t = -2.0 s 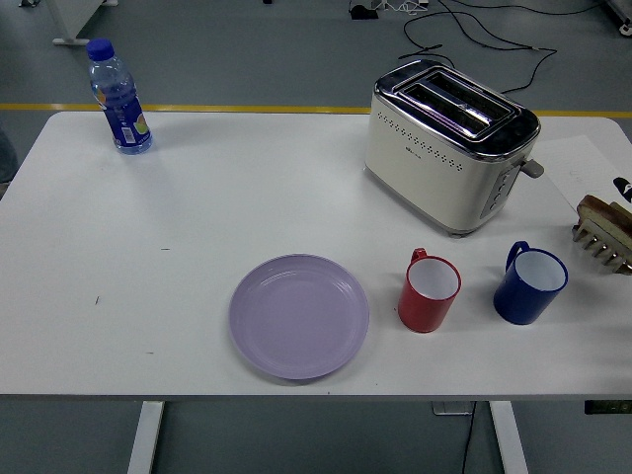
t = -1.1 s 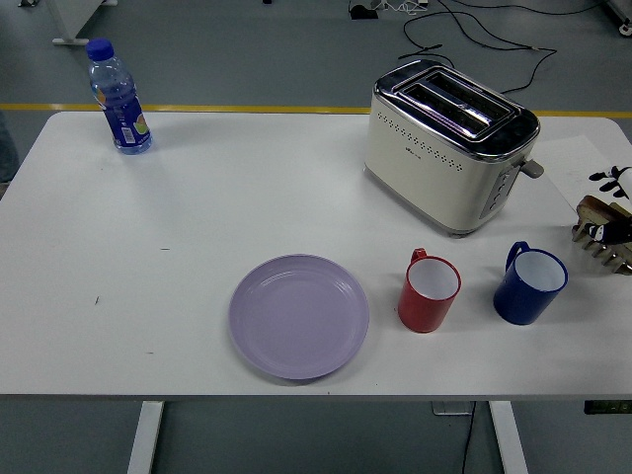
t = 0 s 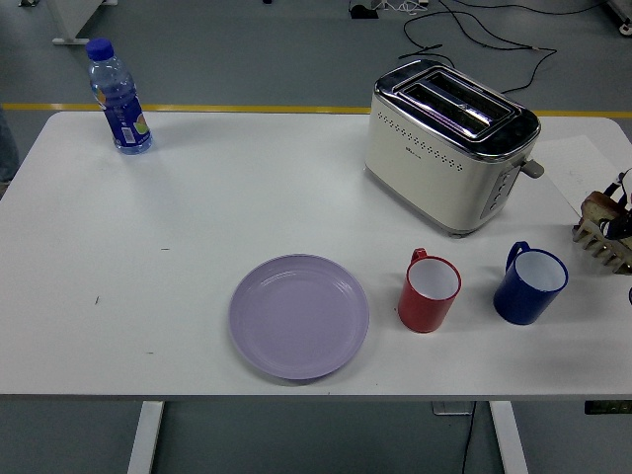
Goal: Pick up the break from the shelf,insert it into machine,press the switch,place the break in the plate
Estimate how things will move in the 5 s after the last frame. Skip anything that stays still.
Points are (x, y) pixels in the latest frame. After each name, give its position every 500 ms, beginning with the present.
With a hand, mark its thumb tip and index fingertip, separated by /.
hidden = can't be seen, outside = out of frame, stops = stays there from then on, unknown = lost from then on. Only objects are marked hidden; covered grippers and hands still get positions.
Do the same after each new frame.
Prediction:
slice of bread: (608, 229) (612, 223) (623, 187) (630, 62) (594, 18) (513, 12) (470, 34) (458, 53) (458, 68) (464, 82) (460, 91)
five-fingered robot hand: (600, 222)/(604, 196) (610, 204)/(614, 182) (628, 166)/(630, 150) outside (612, 0)/(617, 0) (523, 0)/(528, 0) (472, 2)/(480, 0) (456, 27)/(467, 12) (456, 43)/(463, 24) (460, 60)/(463, 38) (455, 77)/(455, 48)

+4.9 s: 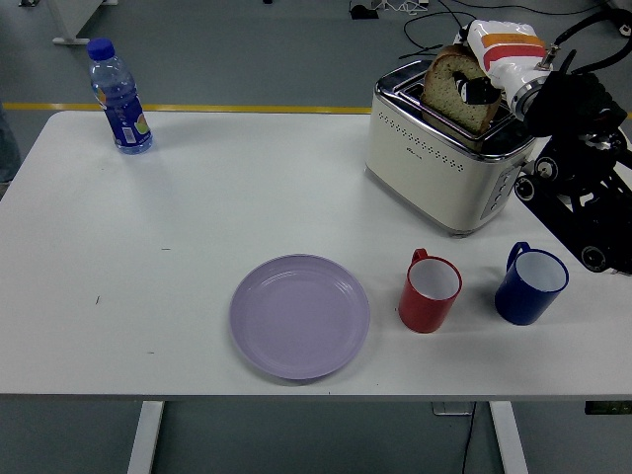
slice of bread: (461, 91) (454, 90) (448, 92) (450, 91) (446, 106) stops
five-fingered robot hand: (457, 74)/(458, 49) (445, 88)/(444, 40) (442, 90)/(451, 13) (451, 86)/(464, 9) (452, 81)/(473, 7) (472, 65)/(513, 0) (591, 41)/(598, 2) (604, 118)/(590, 104) (575, 161)/(559, 152) (556, 177)/(539, 172) (549, 178)/(533, 175)

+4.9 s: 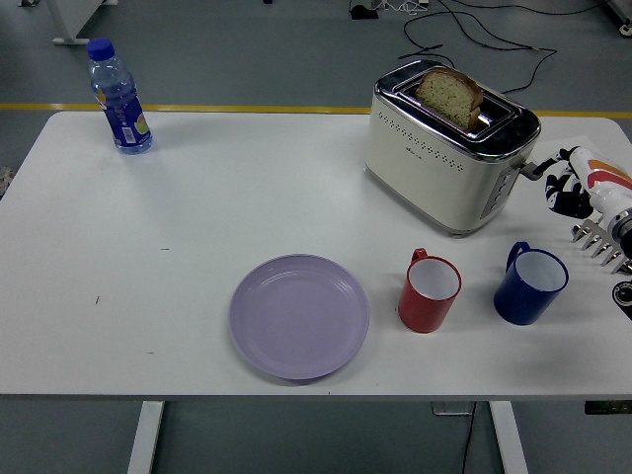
slice of bread: (446, 106) (444, 115) (441, 125) (444, 103) stops
grey toaster lever: (531, 171) (527, 178) (522, 189) (532, 169) stops
five-fingered robot hand: (550, 177)/(534, 174) (545, 184)/(529, 180) (542, 197)/(525, 191) (557, 192)/(542, 187) (594, 163)/(580, 156) (544, 119)/(563, 80) (482, 89)/(505, 36) (438, 82)/(451, 31) (427, 88)/(433, 41) (428, 95)/(431, 56) (437, 98)/(441, 67)

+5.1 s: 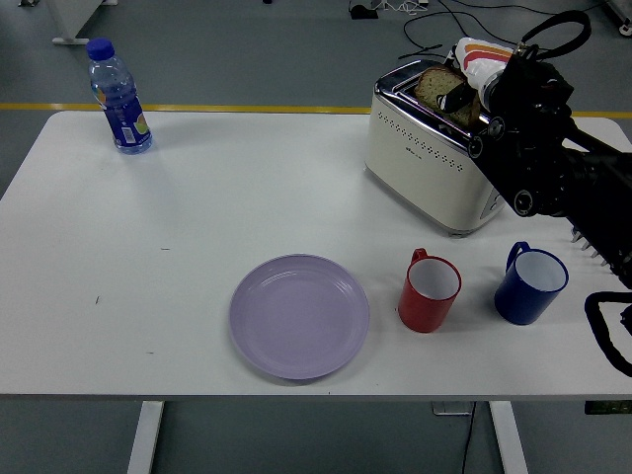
slice of bread: (445, 103) (446, 103) (440, 89) (460, 44) (457, 10) (359, 102) (322, 242) (291, 286) (287, 301) (294, 301) (295, 300)
five-fingered robot hand: (439, 98)/(443, 68) (441, 98)/(446, 70) (434, 74)/(437, 51) (458, 28)/(462, 19) (462, 0)/(464, 0) (359, 86)/(359, 57) (323, 223)/(330, 196) (302, 259)/(313, 233) (298, 275)/(310, 251) (308, 274)/(319, 251) (304, 272)/(309, 245)

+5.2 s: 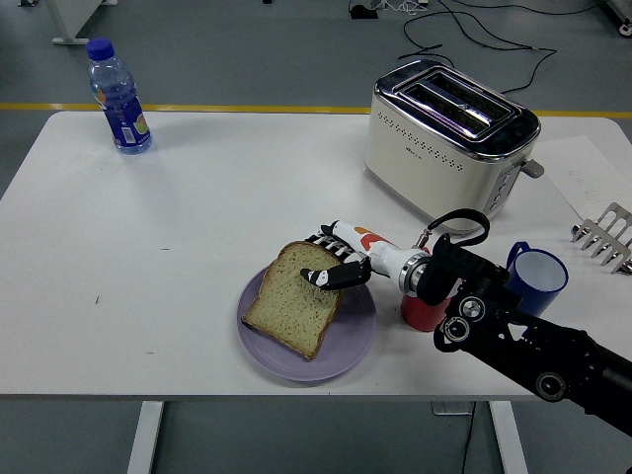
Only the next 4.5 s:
slice of bread: (294, 300) (300, 312) stops
five-fingered robot hand: (301, 272)/(303, 242) (290, 251)/(291, 212) (289, 145)/(283, 96) (507, 29)/(524, 16) outside outside outside outside outside outside

